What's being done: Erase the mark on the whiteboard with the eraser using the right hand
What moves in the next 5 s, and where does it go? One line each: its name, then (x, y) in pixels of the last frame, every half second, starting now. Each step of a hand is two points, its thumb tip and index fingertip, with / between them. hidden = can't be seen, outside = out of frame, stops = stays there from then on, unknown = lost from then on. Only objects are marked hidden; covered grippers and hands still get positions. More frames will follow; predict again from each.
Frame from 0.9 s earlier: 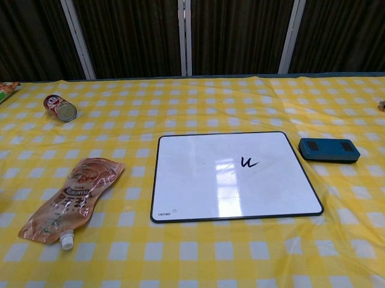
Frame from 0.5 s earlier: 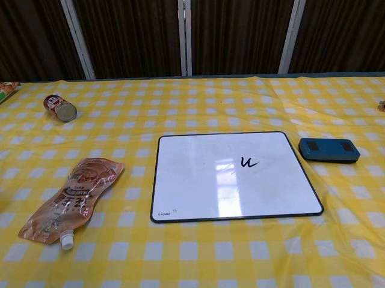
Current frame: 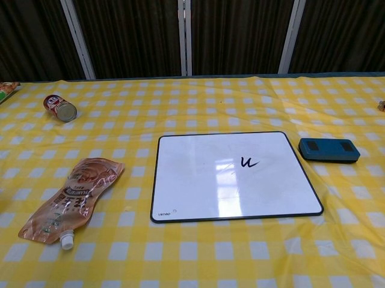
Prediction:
blue whiteboard eraser: (329, 151) (329, 151) (329, 151) (329, 151) (329, 151) (329, 151) (308, 135) (242, 143) (211, 162) (225, 162) (260, 156)
right robot hand: outside (384, 132)/(371, 101) (359, 149)/(341, 119) (343, 154)/(325, 126) (340, 159)/(328, 132) (338, 161)/(330, 139) (317, 146)/(311, 125) (253, 155)/(245, 131) (222, 173)/(215, 149) (235, 173)/(229, 150) (270, 167)/(264, 144)

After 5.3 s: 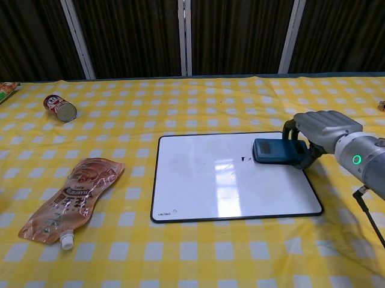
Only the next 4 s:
blue whiteboard eraser: (281, 152) (252, 160) (236, 159) (250, 151) (260, 155) (254, 160) (298, 149) (331, 135) (353, 145)
right robot hand: (291, 163)/(285, 141) (262, 172)/(255, 149) (247, 169)/(240, 147) (260, 162)/(254, 140) (269, 165)/(262, 144) (263, 170)/(256, 148) (309, 160)/(301, 138) (341, 147)/(333, 123) (366, 159)/(353, 129)

